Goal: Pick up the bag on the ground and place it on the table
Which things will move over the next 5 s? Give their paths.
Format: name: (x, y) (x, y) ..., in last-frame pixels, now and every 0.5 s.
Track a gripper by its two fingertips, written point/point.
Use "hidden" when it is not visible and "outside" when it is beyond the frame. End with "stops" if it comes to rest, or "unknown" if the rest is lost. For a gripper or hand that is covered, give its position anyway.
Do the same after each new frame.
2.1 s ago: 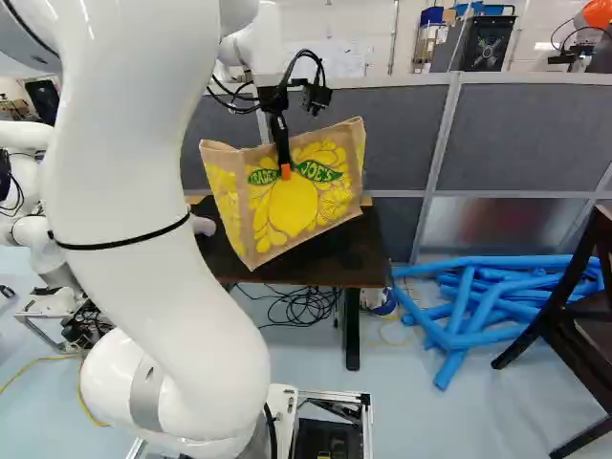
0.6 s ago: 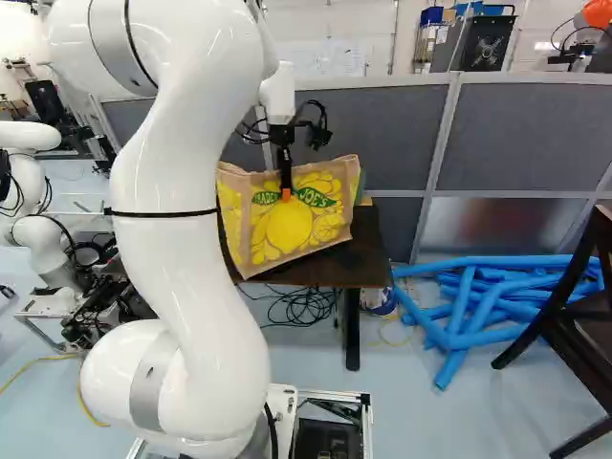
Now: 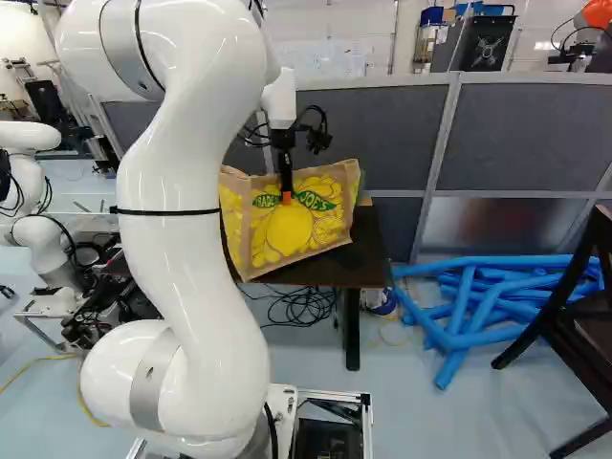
yellow lemon-print tote bag: (286, 219) (286, 221) (286, 222) (286, 222) (286, 222) (286, 222) (286, 222) (288, 221) (294, 208) (299, 197) (305, 187)
black gripper with orange fingertips: (287, 204)/(286, 200) (290, 205)/(285, 198) (292, 205)/(282, 192) (292, 199)/(281, 186) (290, 191)/(280, 179) (288, 181)/(278, 169) (286, 173)/(275, 162) stops

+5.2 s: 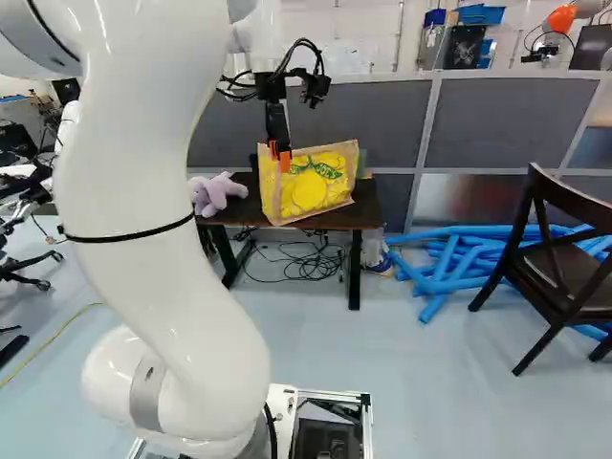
black gripper with orange fingertips: (285, 171)/(274, 160) (286, 172)/(274, 160) (288, 175)/(275, 161) (291, 181)/(275, 164) (296, 189)/(275, 170) (300, 198)/(274, 177) (305, 205)/(273, 184) (309, 210)/(272, 191) (311, 214)/(269, 198) (312, 218)/(265, 205) (311, 220)/(262, 210)

